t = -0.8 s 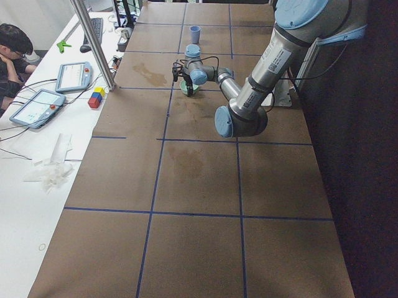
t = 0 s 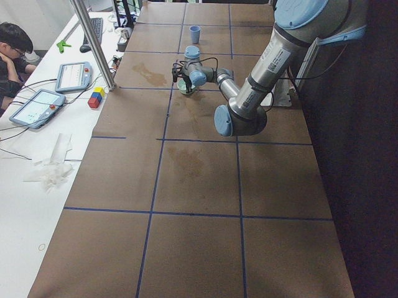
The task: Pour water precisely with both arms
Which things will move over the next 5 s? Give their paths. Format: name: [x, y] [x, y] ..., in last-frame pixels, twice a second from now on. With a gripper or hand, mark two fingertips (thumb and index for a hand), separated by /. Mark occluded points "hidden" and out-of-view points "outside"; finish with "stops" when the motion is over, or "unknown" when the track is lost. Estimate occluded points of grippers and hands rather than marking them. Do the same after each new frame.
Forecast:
light green bowl: [187, 86] [183, 83] [178, 88] [170, 110] [163, 132] hidden hidden hidden [188, 163] stops
hand on the left: [5, 57]/[1, 53] [5, 56]/[1, 52] [6, 60]/[4, 57] [10, 75]/[11, 74] [14, 90]/[19, 91] [13, 92]/[18, 93] [13, 93]/[17, 95] [12, 94]/[16, 97] [13, 94]/[17, 97] [16, 92]/[20, 95] [19, 90]/[22, 92]
robot's left gripper: [188, 94]/[188, 93] [187, 89]/[187, 88] [180, 93]/[180, 92] [167, 112]/[167, 112] [161, 141]/[162, 141] [171, 164]/[171, 163] [173, 175]/[173, 174] [177, 177]/[177, 176] [182, 176]/[182, 176] [184, 176]/[185, 175] [181, 182]/[185, 165]

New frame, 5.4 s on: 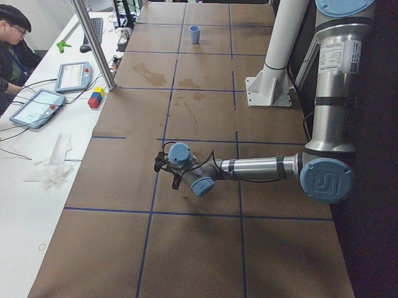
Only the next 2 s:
hand on the left: [21, 88]/[24, 91] [23, 83]/[27, 85] [25, 80]/[29, 81] [22, 79]/[25, 82] [9, 85]/[11, 90]
robot's left gripper: [178, 185]/[183, 168] [167, 193]/[175, 175] [172, 207]/[179, 185] [180, 216]/[185, 193] [181, 219]/[187, 196]

